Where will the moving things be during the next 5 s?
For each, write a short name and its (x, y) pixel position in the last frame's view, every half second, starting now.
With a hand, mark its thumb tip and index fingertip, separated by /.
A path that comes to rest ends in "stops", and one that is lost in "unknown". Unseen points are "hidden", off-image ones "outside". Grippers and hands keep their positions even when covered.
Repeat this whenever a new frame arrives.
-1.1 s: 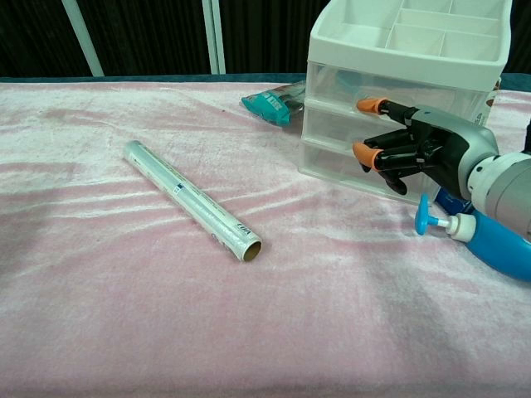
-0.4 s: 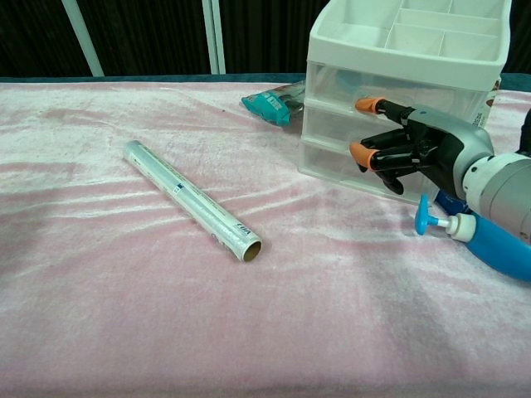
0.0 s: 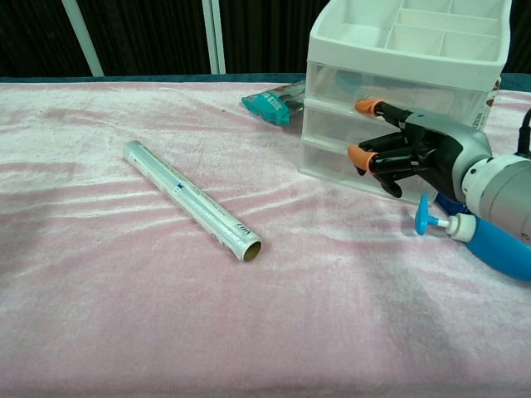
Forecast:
clear plastic drawer: (404, 78) (403, 78) (399, 80) (395, 83) (389, 88) (383, 93) (376, 100) (368, 109) (359, 117) (352, 123) (355, 125)
white plastic drawer organizer: (403, 91) (402, 91) (399, 92) (398, 94) (396, 95) (396, 96) stops
robot hand: (349, 148)/(357, 106) (348, 149)/(355, 106) (343, 152)/(349, 107) (339, 157)/(344, 112) (333, 165)/(336, 118) (327, 173)/(329, 123) (321, 183)/(321, 130) (314, 198)/(312, 139) (306, 212)/(303, 148) (301, 223)/(297, 156) (304, 225)/(301, 160)

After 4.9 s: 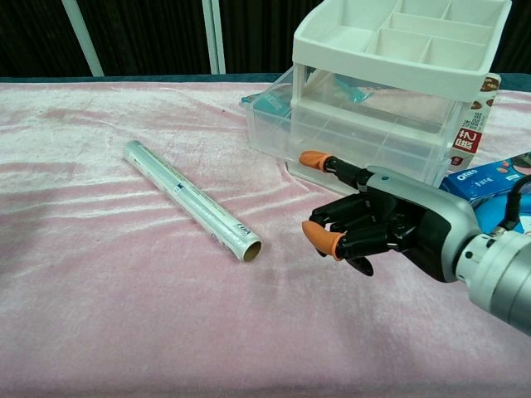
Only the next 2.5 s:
robot hand: (304, 224)/(301, 158) (305, 231)/(300, 168) (323, 261)/(310, 194) (383, 293)/(358, 220) (499, 264)/(465, 199) outside

